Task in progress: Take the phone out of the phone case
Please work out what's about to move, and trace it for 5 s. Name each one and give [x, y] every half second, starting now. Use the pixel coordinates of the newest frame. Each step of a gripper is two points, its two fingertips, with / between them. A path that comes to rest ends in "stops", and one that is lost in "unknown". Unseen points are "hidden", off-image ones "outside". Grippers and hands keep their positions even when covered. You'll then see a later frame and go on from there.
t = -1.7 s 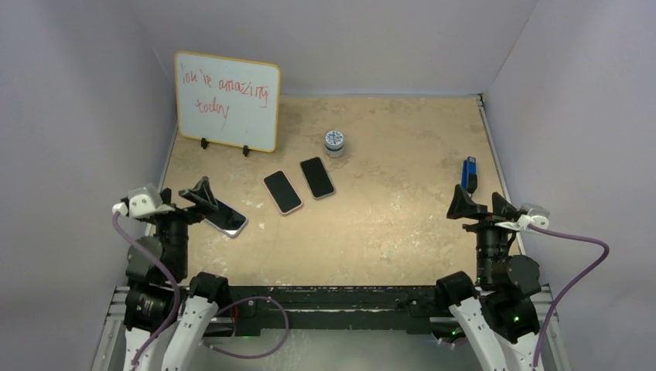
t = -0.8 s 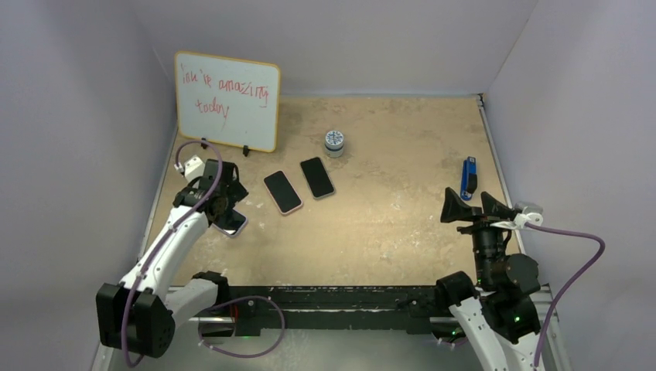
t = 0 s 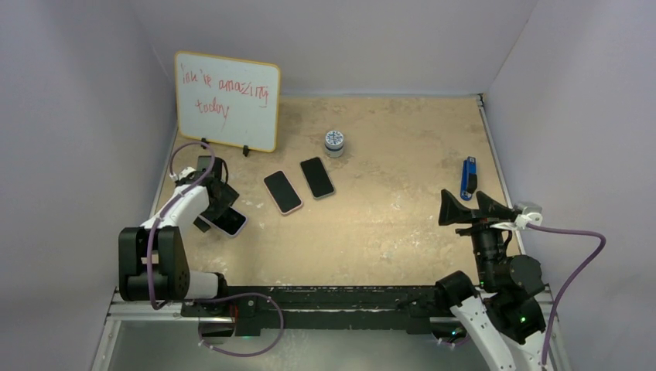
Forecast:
black smartphone: [224, 217] [224, 217] [224, 217] [224, 217] [224, 217] [223, 218] [223, 220] [254, 205] [279, 210] [285, 214] [286, 215]
lavender phone case: [224, 217] [224, 217] [224, 217] [224, 217] [224, 217] [223, 218] [223, 220] [254, 205] [279, 210] [285, 214] [286, 215]
robot's left gripper: [207, 226]/[229, 205] [209, 227]/[229, 205] [208, 221]/[227, 198] [209, 225]/[228, 203] [209, 229]/[228, 207] [210, 230]/[228, 208] [213, 227]/[228, 210] [249, 206]/[259, 191] [274, 215]/[284, 202] [280, 217]/[290, 204] [280, 218]/[291, 205]
robot's right gripper: [444, 188]/[476, 189] [443, 188]/[475, 189] [443, 188]/[475, 189] [443, 188]/[475, 189] [443, 188]/[475, 189] [441, 189]/[473, 189] [407, 190]/[435, 185] [377, 205]/[401, 204] [343, 217]/[361, 209] [301, 229]/[322, 219] [283, 224]/[301, 217]

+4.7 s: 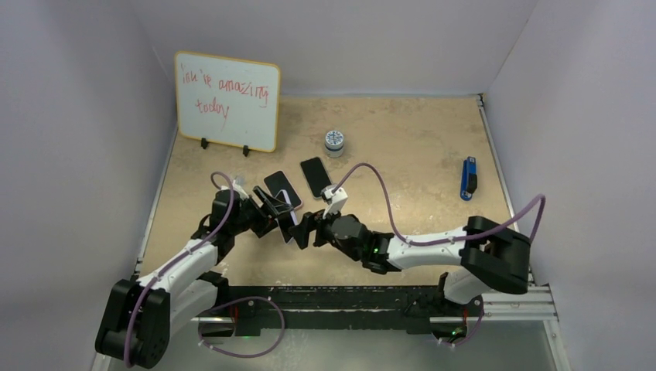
black smartphone: [286, 216] [286, 214] [293, 217] [302, 216] [310, 214] [305, 220] [304, 219] [302, 212] stops
lavender phone case: [286, 216] [286, 214] [293, 217] [302, 216] [310, 214] [305, 220] [304, 219] [302, 212] stops
robot's left gripper: [280, 220]/[291, 207] [280, 218]/[291, 205] [287, 218]/[296, 210] [285, 201]/[292, 202] [289, 197]/[293, 204] [295, 204]/[296, 206] [296, 203]/[296, 204] [290, 197]/[290, 196] [286, 191]/[286, 191] [287, 192]/[286, 191] [290, 196]/[290, 195]
robot's right gripper: [290, 228]/[311, 219] [287, 222]/[295, 219] [301, 226]/[302, 225] [323, 224]/[325, 223] [325, 224]/[326, 224] [317, 230]/[317, 229] [317, 229]/[319, 225] [312, 230]/[317, 220] [306, 239]/[309, 229] [306, 237]/[308, 231] [309, 240]/[309, 239]

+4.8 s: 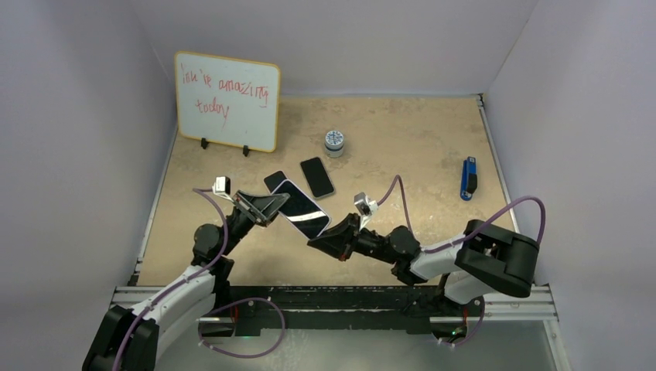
robot's left gripper: [289, 194]/[288, 194] [296, 196]/[295, 195] [298, 195]/[298, 194] [303, 195]/[303, 195] [308, 190]/[309, 192] [312, 190]/[313, 192] [313, 192]/[313, 195] [313, 196]/[312, 199] [317, 194]/[316, 196] [313, 189]/[314, 191] [309, 191]/[309, 194]
robot's right gripper: [308, 238]/[309, 238] [313, 240]/[313, 240] [317, 248]/[320, 235] [322, 246]/[326, 228] [323, 255]/[325, 237] [322, 246]/[325, 231] [320, 243]/[321, 230] [315, 240]/[315, 236] [314, 241]/[313, 237] [312, 239]/[312, 230] [308, 242]/[308, 234]

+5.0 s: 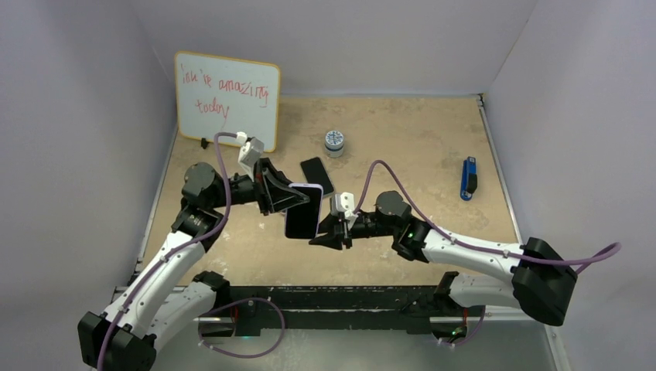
black smartphone: [303, 211] [303, 212] [302, 211] [299, 210] [298, 212] [302, 212] [301, 213] [300, 210] [298, 207] [294, 203] [293, 201]
lavender phone case: [303, 211] [303, 212] [302, 211] [299, 210] [298, 212] [302, 212] [301, 213] [300, 210] [298, 207] [294, 203] [293, 201]
robot's left gripper: [309, 192]/[309, 195] [309, 193]/[310, 196] [309, 193]/[309, 195] [304, 190]/[305, 193] [302, 193]/[303, 196] [307, 194]/[308, 197] [308, 194]/[309, 197] [307, 187]/[307, 188] [299, 183]/[300, 184] [288, 182]/[289, 182] [286, 180]/[286, 179]
robot's right gripper: [308, 242]/[307, 235] [307, 244]/[307, 239] [308, 240]/[308, 236] [308, 243]/[307, 233] [304, 240]/[304, 234] [307, 236]/[307, 235] [308, 237]/[308, 236] [307, 232]/[307, 231] [314, 241]/[314, 230] [310, 235]/[312, 219] [312, 231]/[313, 220]

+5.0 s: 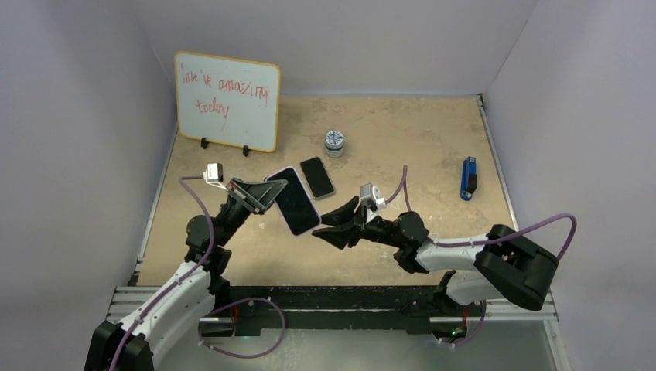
black smartphone: [293, 201] [293, 202] [292, 203] [293, 204] [293, 203] [292, 201] [290, 199] [296, 196] [303, 195] [318, 204] [325, 206]
lavender phone case: [293, 201] [293, 202] [292, 203] [293, 204] [293, 203] [292, 201] [290, 199] [296, 196] [303, 195] [318, 204] [325, 206]
robot's left gripper: [286, 179]/[286, 179] [285, 180]/[284, 180] [285, 181]/[284, 181] [285, 182]/[285, 182] [285, 182]/[285, 181] [284, 181]/[283, 181] [283, 178]/[282, 178] [290, 175]/[289, 175] [301, 177]/[300, 177] [318, 187]/[318, 187] [325, 185]/[326, 185]
robot's right gripper: [312, 231]/[313, 220] [313, 229]/[314, 219] [314, 231]/[315, 220] [313, 232]/[314, 221] [313, 228]/[313, 222] [313, 223]/[314, 219] [312, 220]/[313, 217] [314, 216]/[314, 214] [321, 216]/[322, 214] [328, 210]/[330, 206] [332, 209]/[333, 208]

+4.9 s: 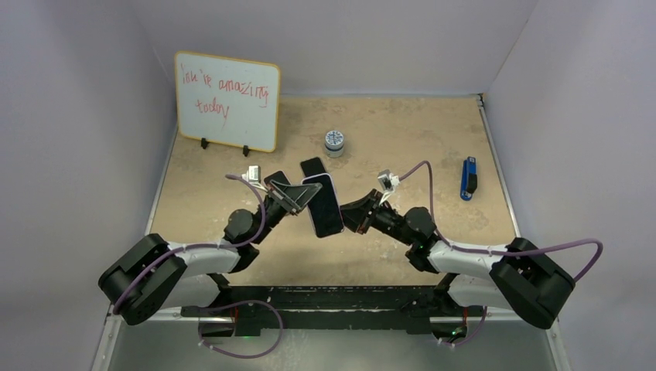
black smartphone: [323, 205] [332, 209] [336, 213] [340, 220] [340, 220] [340, 220] [339, 221] [337, 222] [337, 222] [346, 228] [345, 233]
lavender phone case: [323, 205] [333, 209] [337, 213] [342, 222] [342, 222] [342, 222] [342, 222] [340, 223] [343, 215] [360, 193] [366, 182]
robot's left gripper: [322, 186]/[323, 186] [330, 193]/[334, 191] [321, 203]/[332, 202] [321, 204]/[338, 211] [337, 220]/[351, 240] [335, 219]/[346, 238] [338, 218]/[348, 236] [345, 222]/[347, 225] [346, 224]/[348, 226] [344, 228]/[346, 231] [348, 233]/[349, 236]
robot's right gripper: [330, 210]/[332, 208] [339, 215]/[340, 215] [344, 217]/[345, 217] [348, 224]/[349, 224] [348, 223]/[349, 223] [347, 223]/[348, 223] [346, 224]/[348, 224] [346, 222]/[348, 222] [352, 217]/[353, 217] [377, 184]/[378, 185] [379, 176]/[380, 176]

